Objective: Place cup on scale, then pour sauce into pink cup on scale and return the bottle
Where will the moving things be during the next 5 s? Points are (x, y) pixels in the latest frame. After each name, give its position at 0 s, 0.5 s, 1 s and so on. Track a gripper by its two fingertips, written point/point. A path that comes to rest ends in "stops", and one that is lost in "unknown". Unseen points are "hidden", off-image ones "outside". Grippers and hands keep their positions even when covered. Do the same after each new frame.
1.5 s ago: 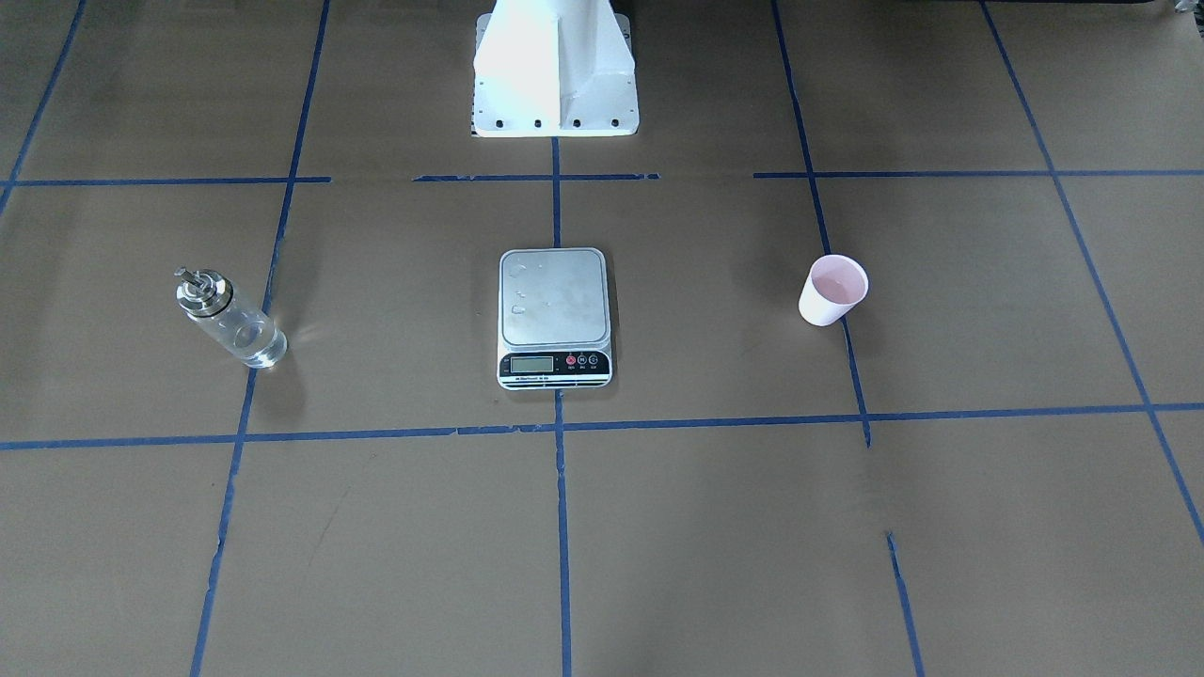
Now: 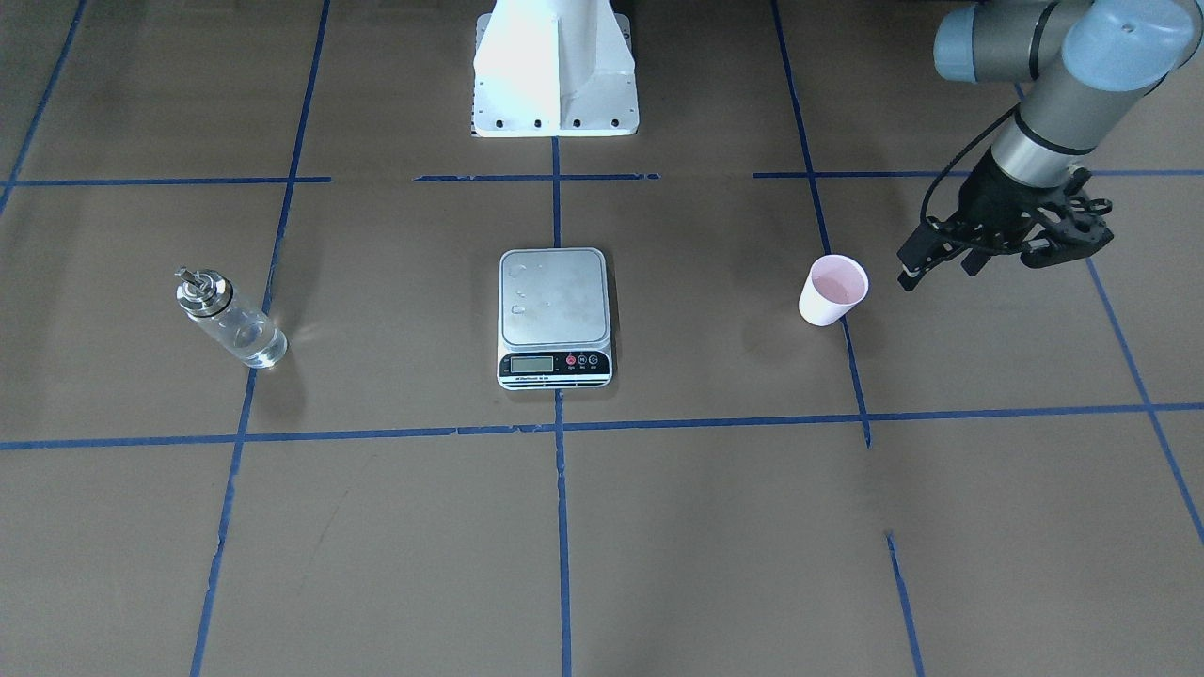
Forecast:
pink cup: (831, 292) (831, 292) (831, 292) (831, 292) (831, 292) (818, 274) (803, 255) (788, 235) (694, 238) (590, 242) (567, 254)
robot's left gripper: (963, 271)/(904, 284) (921, 265)/(861, 275) (905, 273)/(845, 283) (892, 271)/(833, 280) (887, 272)/(830, 280) (869, 277)/(837, 281) (849, 267)/(847, 267) (822, 227)/(820, 227) (706, 211)/(704, 212) (612, 228)/(610, 229) (577, 243)/(575, 244)

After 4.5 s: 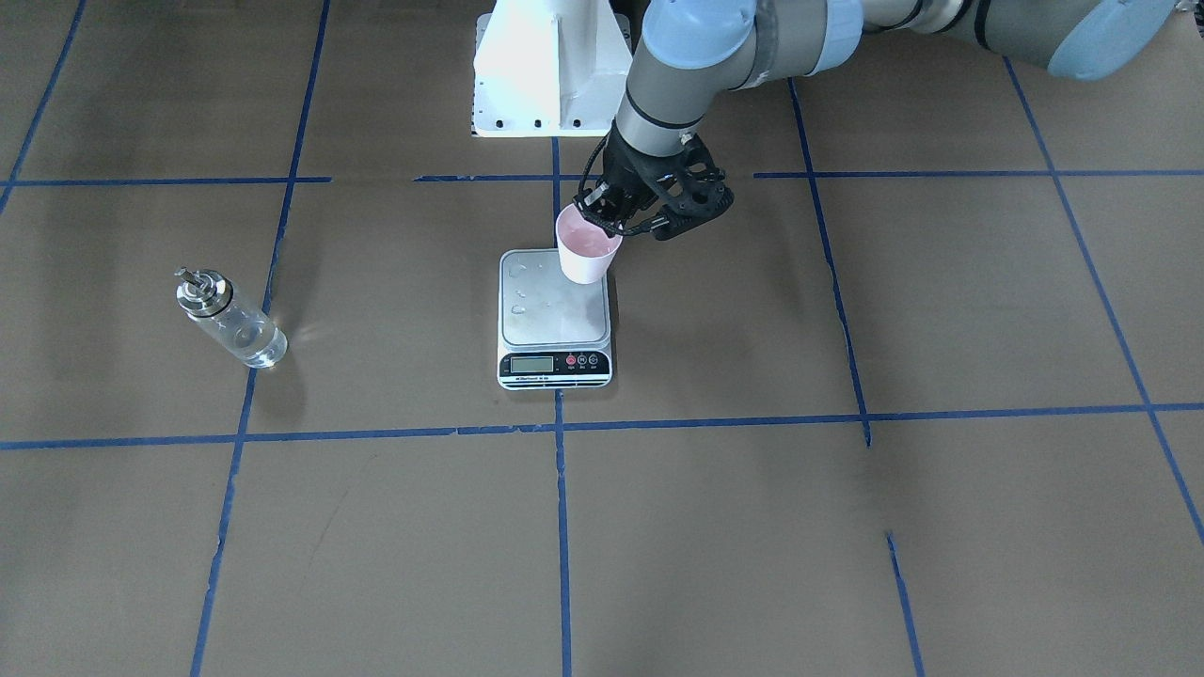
pink cup: (587, 243) (566, 254) (548, 265) stops
robot's left gripper: (611, 229)/(609, 230) (577, 243)/(575, 244) (573, 248)/(571, 249) (574, 253)/(573, 254) (581, 255)/(564, 262) (609, 239)/(558, 260) (669, 197)/(604, 215) (758, 202)/(688, 213) (838, 218)/(764, 225) (879, 225)/(803, 229) (1001, 243)/(917, 241)
robot's right gripper: outside outside outside outside outside outside outside (82, 176)/outside (196, 153)/(114, 148) (226, 183)/(149, 186) (246, 222)/(170, 227)

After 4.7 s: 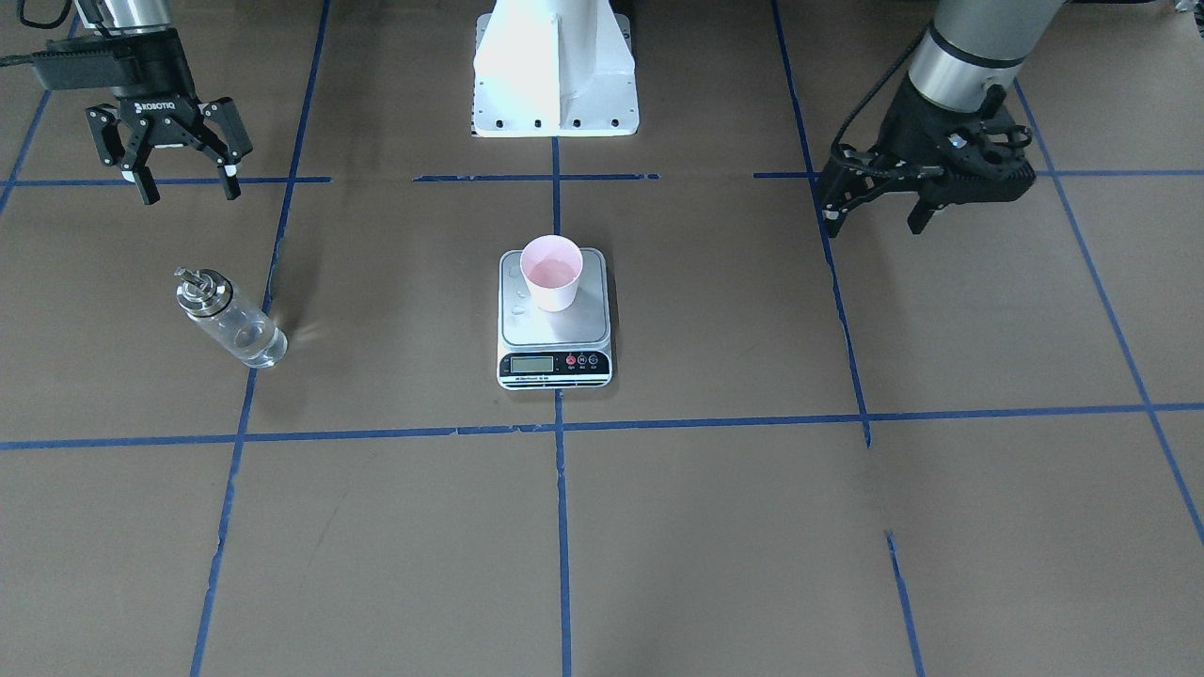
clear glass bottle with metal spout: (233, 322) (233, 322) (233, 322) (233, 322) (233, 322) (233, 322) (234, 322) (235, 322) (239, 313) (252, 288) (289, 282)
robot's left gripper: (909, 229)/(831, 231) (1045, 251)/(959, 247) (1114, 282)/(1023, 275) (1175, 314)/(1080, 305) (1187, 319)/(1091, 310) (1192, 320)/(1095, 311) (1196, 319)/(1098, 310) (1197, 318)/(1099, 309) (1200, 316)/(1101, 308) outside/(1107, 307) outside/(1129, 304)
robot's right gripper: (233, 198)/(158, 202) (249, 230)/(173, 234) (270, 256)/(195, 259) (271, 270)/(195, 274) (273, 298)/(195, 301) (273, 322)/(196, 323) (270, 333)/(192, 333) (270, 339)/(211, 340) (263, 342)/(205, 350) (282, 305)/(216, 314) (364, 316)/(301, 320)

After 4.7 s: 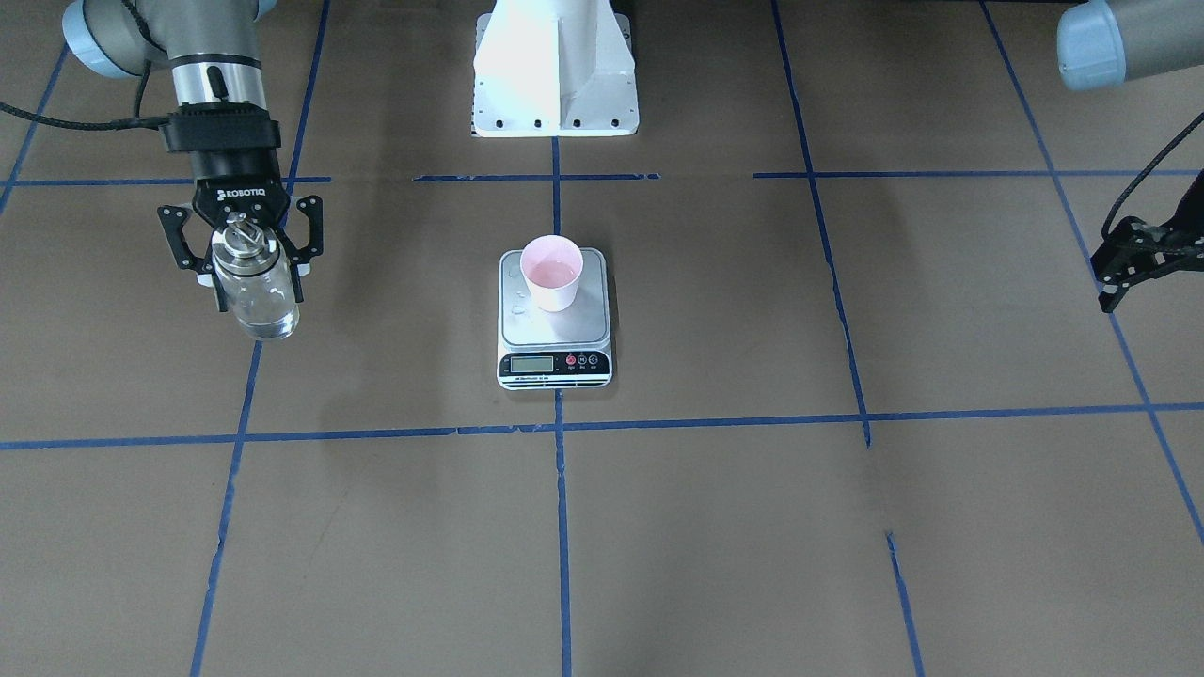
clear glass bottle with metal spout: (256, 280) (303, 283) (351, 286) (389, 286) (400, 280) (412, 274) stops
robot's left gripper: outside/(1108, 307) outside/(1163, 301) outside outside stops
robot's right gripper: (297, 302)/(231, 310) (388, 319)/(328, 321) (410, 318)/(353, 317) (414, 307)/(363, 300) (416, 294)/(375, 279) (424, 293)/(393, 274) (427, 299)/(407, 277) (421, 298)/(407, 274) (414, 303)/(407, 278) stops

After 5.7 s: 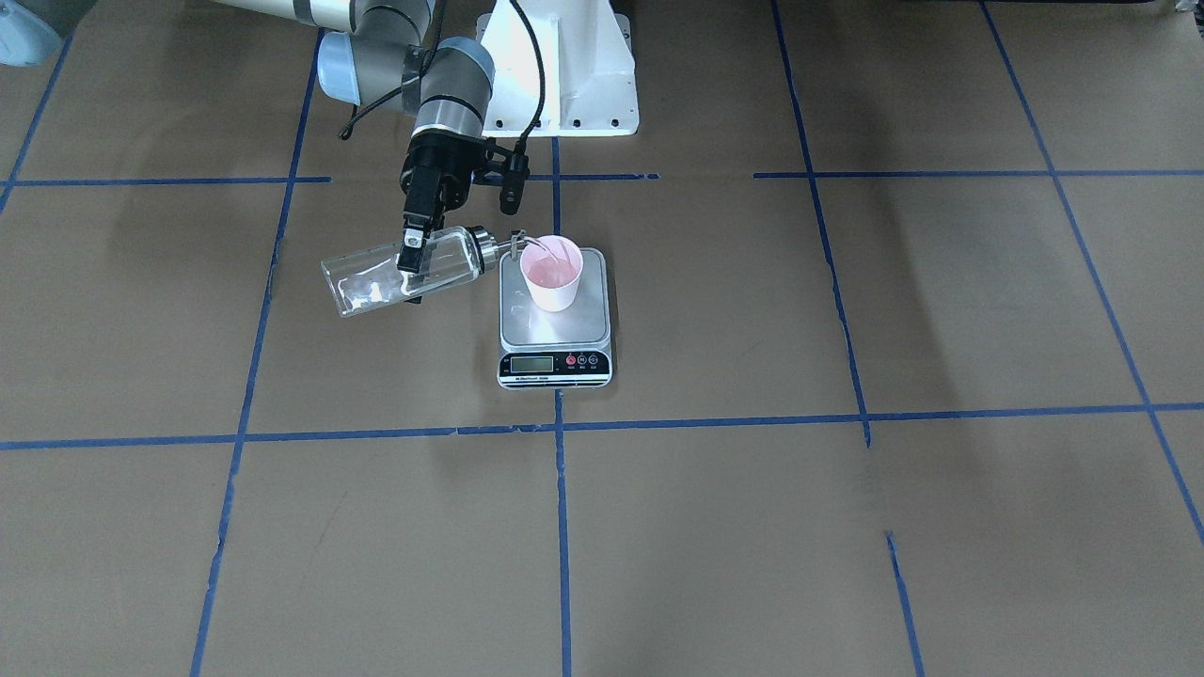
clear glass bottle with metal spout: (412, 271) (413, 267) (419, 260) (426, 253) (434, 245) (414, 253) (378, 270) (328, 290) (259, 313) (231, 328) (223, 332)
robot's right gripper: (410, 299)/(408, 271) (410, 296)/(407, 268) (422, 283)/(415, 255) (426, 280)/(418, 252) (439, 271)/(420, 246) (461, 265)/(416, 249) (431, 283)/(374, 274) (345, 323)/(282, 316) (282, 344)/(222, 335) (263, 354)/(209, 343) (248, 365)/(199, 350)

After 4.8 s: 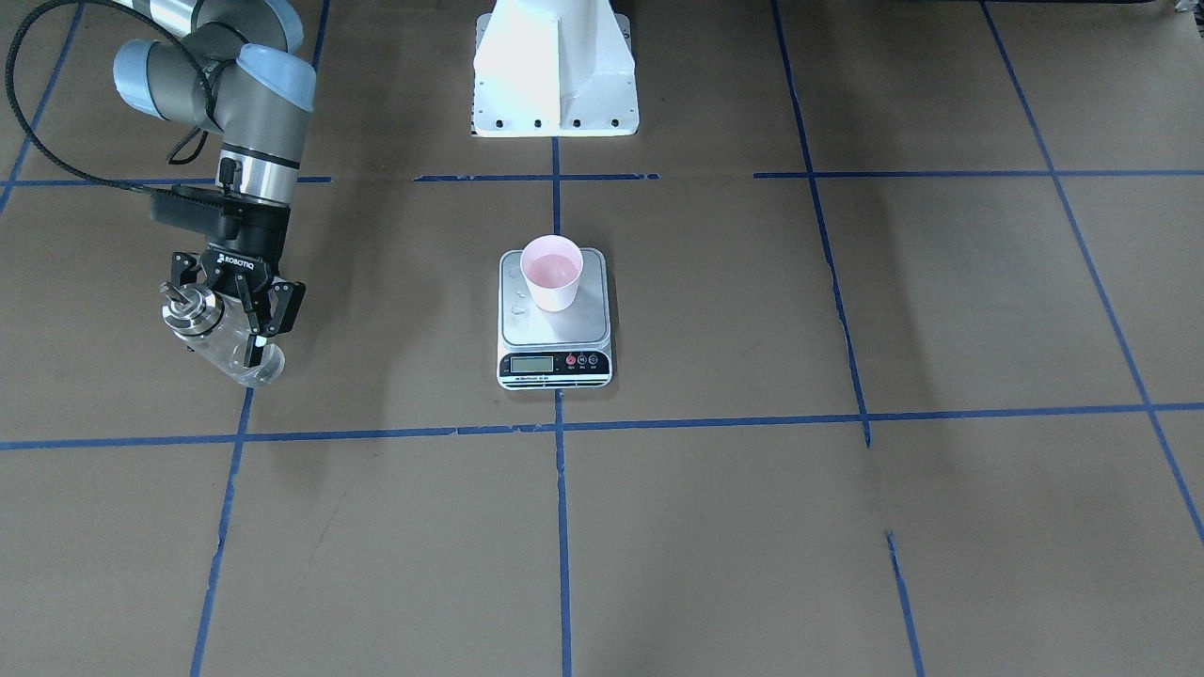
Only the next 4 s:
clear glass bottle with metal spout: (222, 335) (224, 329) (226, 323) (226, 320) (225, 316) stops
robot's right gripper: (250, 364)/(200, 349) (251, 362)/(203, 347) (251, 350)/(204, 336) (251, 346)/(204, 332) (247, 344)/(201, 330) (247, 336)/(200, 323) stops

